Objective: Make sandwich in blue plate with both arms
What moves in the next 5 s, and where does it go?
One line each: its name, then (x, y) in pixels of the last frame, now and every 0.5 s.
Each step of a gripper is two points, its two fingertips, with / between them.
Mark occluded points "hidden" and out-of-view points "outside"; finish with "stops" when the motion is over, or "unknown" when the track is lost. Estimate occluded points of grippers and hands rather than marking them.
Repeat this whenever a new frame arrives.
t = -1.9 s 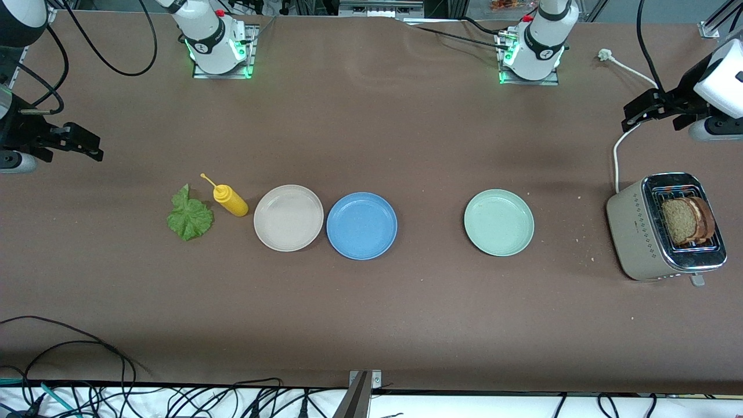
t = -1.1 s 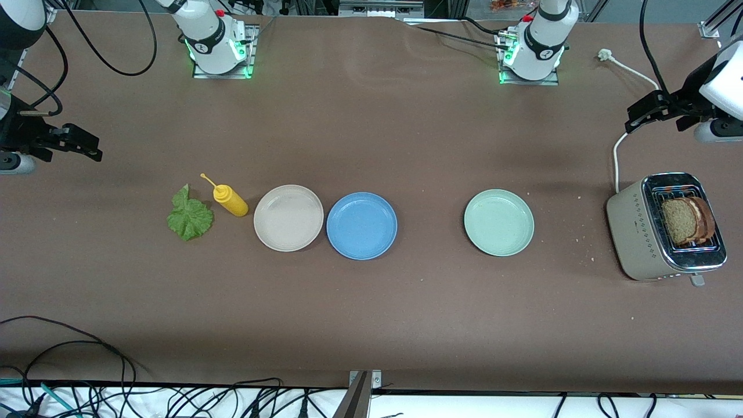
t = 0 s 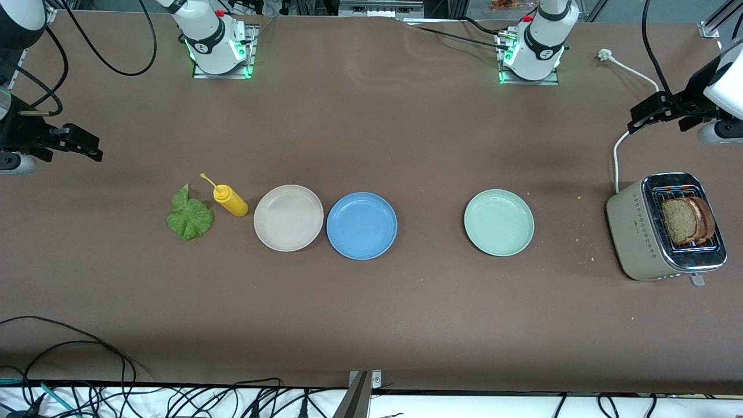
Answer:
robot's left gripper: (631, 128)/(680, 125) (631, 128)/(680, 125) (631, 128)/(680, 125) (631, 128)/(680, 125) (631, 128)/(679, 126) (630, 129)/(679, 126) (631, 130)/(680, 127) (631, 130)/(679, 127) (631, 130)/(679, 127) (632, 130)/(680, 127) (638, 161)/(685, 156)

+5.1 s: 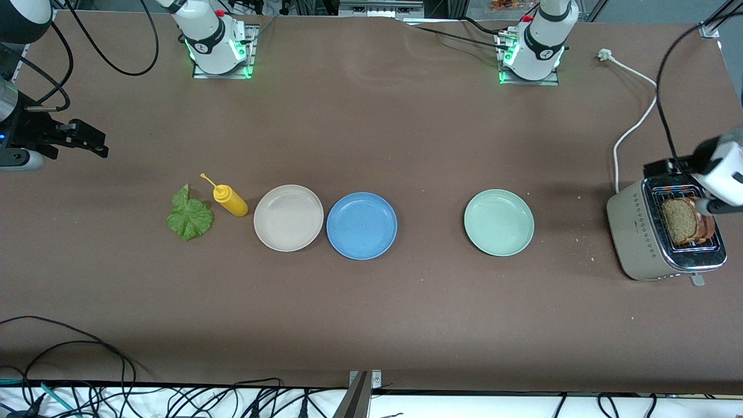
bread slice: (679, 223) (679, 223) (679, 223) (679, 223) (679, 223) (674, 222) (674, 222) (688, 214) (709, 194) (680, 201) (593, 208)
robot's left gripper: (648, 171)/(694, 166) (675, 210)/(718, 208) (665, 219)/(706, 218) (670, 218)/(711, 216) (664, 219)/(704, 217) (667, 219)/(689, 219) (679, 219)/(685, 219) (704, 209)/(711, 209) (731, 184)/(737, 184) (701, 193)/(706, 193) (616, 206)/(620, 207)

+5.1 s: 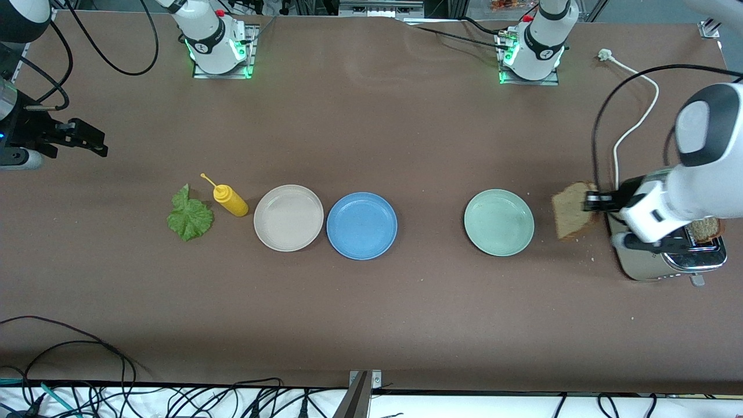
bread slice: (574, 210) (464, 212) (400, 212) (360, 213) (355, 216) (357, 221) (362, 224) stops
robot's left gripper: (588, 205)/(592, 205) (476, 210)/(479, 210) (386, 208)/(389, 207) (365, 208)/(368, 208) (358, 210)/(361, 210) (360, 214)/(366, 215) (372, 230)/(396, 231) (421, 257)/(447, 255) (519, 249)/(548, 247) (607, 201)/(650, 201) (651, 145)/(701, 142)
robot's right gripper: (57, 154)/(103, 152) (57, 154)/(103, 152) (57, 153)/(103, 152) (57, 153)/(103, 152) (57, 153)/(103, 152) (57, 153)/(103, 152) (57, 153)/(103, 152) (63, 154)/(108, 152) (96, 179)/(136, 175) (109, 192)/(147, 186) (150, 213)/(181, 207)

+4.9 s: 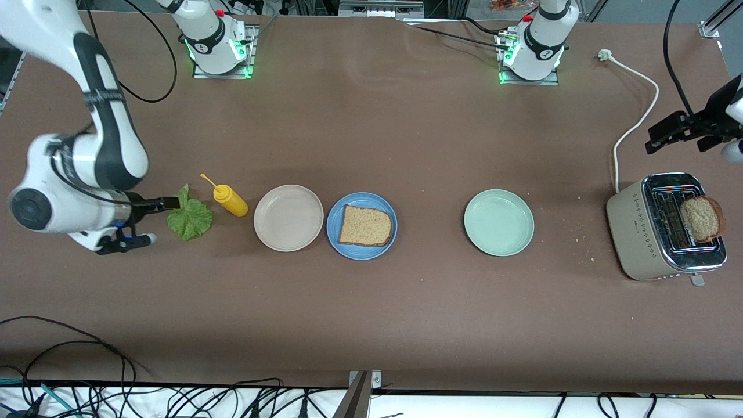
green lettuce leaf: (189, 216) (189, 216) (187, 216) (179, 216) (170, 218) (225, 210) (287, 211) (347, 217) (360, 224) (354, 231) (346, 248)
robot's left gripper: (649, 149)/(698, 147) (652, 134)/(703, 131) stops
robot's right gripper: (144, 211)/(176, 205) (163, 217)/(192, 211) (173, 213)/(193, 208) (176, 216)/(180, 215) (163, 219)/(167, 218) (217, 217)/(222, 215) (302, 208)/(307, 207) (347, 229)/(351, 228) (344, 228)/(364, 225) (338, 231)/(370, 226) (326, 221)/(361, 215)

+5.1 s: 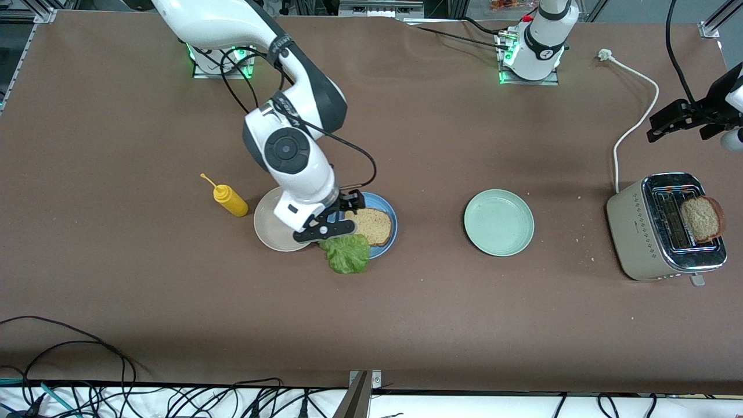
yellow mustard bottle: (230, 200) (230, 200) (230, 200) (230, 200) (230, 200) (230, 200) (230, 200) (230, 200) (236, 205) (252, 216) hidden
robot's right gripper: (317, 218)/(353, 211) (222, 224)/(259, 218) (144, 225)/(176, 208) (141, 228)/(157, 202) (187, 232)/(188, 201) (213, 219)/(205, 189) (228, 217)/(220, 190) (240, 209)/(233, 189) (234, 205)/(233, 200) (242, 215)/(241, 213) (279, 223)/(279, 222)

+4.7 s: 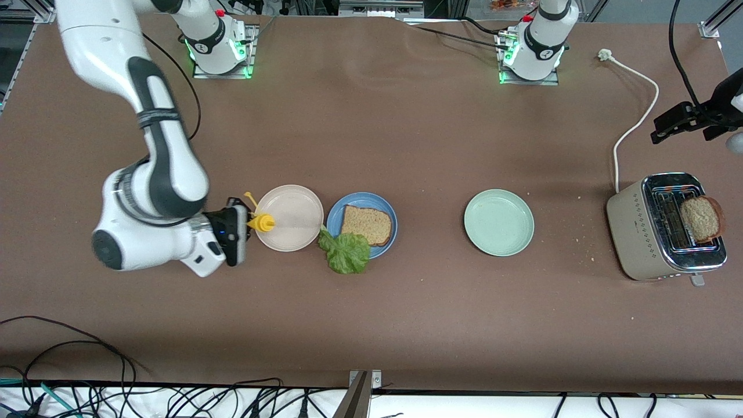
yellow mustard bottle: (259, 222) hidden (276, 215) (273, 213) (266, 211) (243, 208) (228, 205) (220, 204) (221, 204) (225, 206) (228, 207)
robot's left gripper: (655, 138)/(705, 134) (656, 138)/(706, 134) (656, 138)/(706, 134) (656, 138)/(706, 134) (657, 140)/(707, 136) (679, 168)/(727, 160) (702, 197)/outside (708, 201)/outside (705, 206)/outside (716, 206)/(725, 206) (719, 208)/(724, 208)
robot's right gripper: (259, 221)/(259, 219) (285, 224)/(286, 223) (285, 220)/(285, 219) (285, 218)/(286, 217) (268, 216)/(268, 215) (243, 210)/(243, 208) (217, 205)/(216, 204) (225, 202)/(224, 201) (233, 204)/(232, 203) (237, 209)/(234, 203) (216, 225)/(206, 199)

